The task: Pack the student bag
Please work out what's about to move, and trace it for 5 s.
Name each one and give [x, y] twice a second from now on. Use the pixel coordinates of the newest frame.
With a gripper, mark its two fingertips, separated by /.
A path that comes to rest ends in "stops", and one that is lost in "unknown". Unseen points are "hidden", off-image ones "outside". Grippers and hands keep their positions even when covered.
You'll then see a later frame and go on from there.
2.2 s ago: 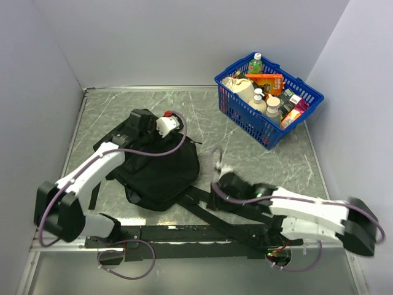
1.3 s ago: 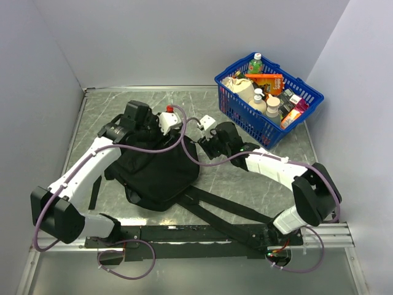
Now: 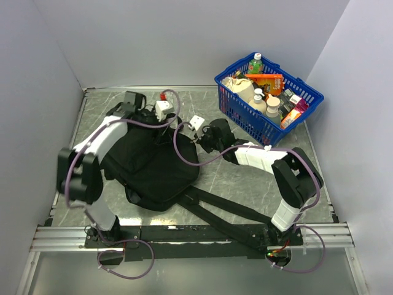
black backpack: [150, 162] [151, 163] [153, 164] [155, 164] [157, 164] [156, 162] [155, 160] [153, 162] [150, 166] [150, 169] [149, 170]
robot's left gripper: [166, 128]/[172, 141] [180, 127]/[178, 144] [183, 138]/[182, 142] [188, 141]/[188, 141] [188, 139]/[188, 139] [178, 124]/[178, 142] [173, 147]/[174, 167] [176, 160]/[179, 182] [175, 164]/[184, 184] [178, 167]/[188, 185] [175, 172]/[175, 172]
robot's right gripper: [199, 141]/[199, 141] [199, 145]/[199, 145] [202, 152]/[202, 152] [206, 153]/[206, 153] [207, 165]/[207, 165] [206, 174]/[209, 172] [194, 167]/[195, 167] [177, 168]/[177, 168] [179, 176]/[179, 176] [173, 174]/[173, 174] [190, 166]/[198, 158]

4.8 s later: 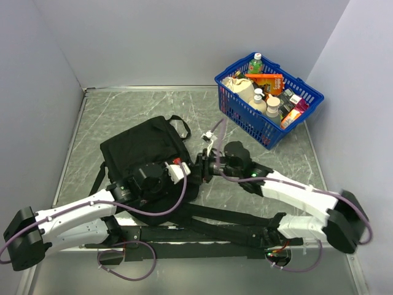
black backpack: [149, 170] [149, 171] [149, 174] [154, 173] [177, 166] stops
robot's left gripper: [177, 175]/[177, 175] [176, 182]/[176, 182] [173, 189]/[173, 189] [174, 186]/[174, 186] [175, 166]/[176, 179] [193, 196]/[190, 208] [205, 192]/[205, 196] [198, 172]/[202, 191] [199, 178]/[201, 192] [201, 182]/[201, 190] [201, 185]/[201, 185]
robot's right gripper: [181, 178]/[184, 175] [177, 134]/[191, 128] [170, 154]/[182, 151] [178, 151]/[178, 151] [207, 153]/[207, 153] stops

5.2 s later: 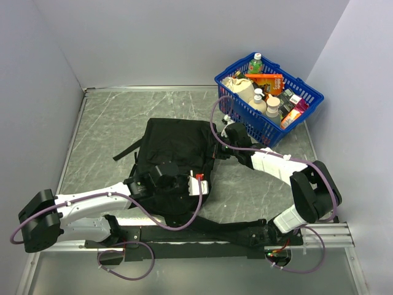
black backpack: [176, 166] [176, 165] [176, 160] [177, 158] [178, 157] [179, 157] [179, 157] [179, 157] [179, 157] [179, 157] [179, 160]
robot's left gripper: [201, 185]/[201, 185] [196, 190]/[196, 190] [193, 203]/[193, 203] [186, 186]/[184, 208] [185, 190]/[184, 192] [188, 157]/[188, 157] [185, 143]/[185, 143] [186, 143]/[186, 143] [186, 144]/[186, 144] [185, 144]/[185, 144] [184, 148]/[184, 148]
robot's right gripper: [206, 154]/[206, 154] [207, 152]/[207, 152] [206, 141]/[206, 141] [209, 141]/[219, 143] [214, 151]/[221, 152] [222, 155]/[228, 154] [191, 209]/[197, 189] [178, 194]/[185, 174] [173, 188]/[179, 169] [180, 183]/[180, 183] [180, 203]/[180, 203]

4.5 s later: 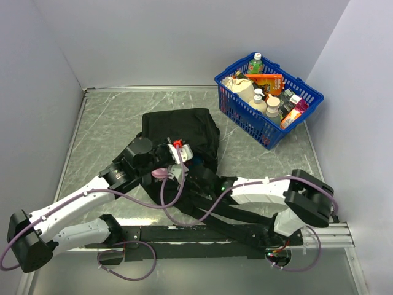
black backpack: [179, 157] [179, 160] [178, 163] [178, 163] [178, 163] [178, 163] [177, 163] stops
robot's left gripper: [185, 144]/[185, 144] [184, 148]/[184, 148] [186, 160]/[186, 160] [183, 183]/[183, 184] [180, 185]/[172, 202] [194, 148]/[189, 170] [204, 152]/[199, 170] [211, 167]/[205, 176] [216, 159]/[209, 168] [216, 159]/[210, 166] [215, 165]/[208, 171]
robot's right gripper: [180, 182]/[180, 182] [180, 202]/[180, 202] [180, 214]/[190, 200] [217, 158]/[235, 152] [209, 155]/[226, 153] [205, 148]/[215, 148] [208, 146]/[208, 146] stops

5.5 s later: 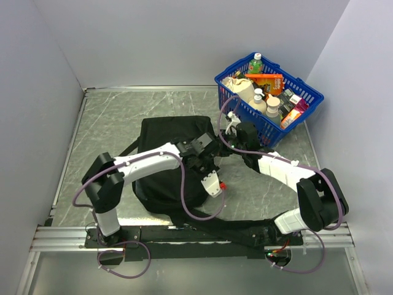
black backpack: [174, 165] [174, 165] [173, 165] [173, 165] [173, 159] [173, 159] [173, 160] [174, 160] [174, 160] [175, 159] [180, 156]
robot's left gripper: [209, 171]/[209, 171] [206, 170]/[206, 170] [205, 171]/[205, 171] [200, 181]/[200, 181] [198, 185]/[198, 185] [200, 190]/[200, 190] [203, 188]/[203, 188] stops
robot's right gripper: [206, 149]/[206, 149] [205, 149]/[205, 149] [205, 148]/[205, 148] [205, 148]/[205, 148] [205, 140]/[205, 140] [201, 136]/[216, 137] [196, 166]/[207, 166] [203, 172]/[217, 172] [198, 178]/[207, 178] [208, 178]/[208, 178] [219, 169]/[219, 169]

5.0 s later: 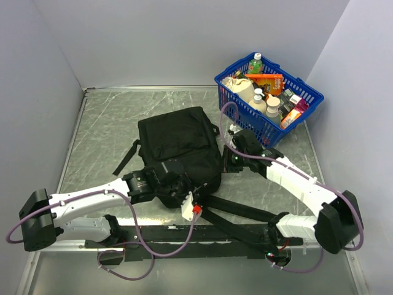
black backpack: [181, 156] [180, 156] [180, 155] [181, 155] [183, 154] [186, 151] stops
robot's left gripper: [201, 187]/[201, 187] [200, 188]/[200, 188] [200, 189]/[200, 189] [201, 189]/[201, 189] [201, 187]/[201, 187] [198, 188]/[198, 188] [195, 189]/[195, 189] [193, 183]/[193, 183] [188, 187]/[188, 187] [187, 187]/[187, 187] [183, 177]/[183, 177]
robot's right gripper: [219, 169]/[219, 169] [215, 156]/[233, 157] [208, 171]/[219, 172] [212, 177]/[212, 177] [222, 170]/[222, 170] [236, 154]/[236, 154] [226, 146]/[244, 149] [214, 181]/[229, 171] [201, 197]/[208, 176] [198, 190]/[200, 183] [203, 185]/[203, 185]

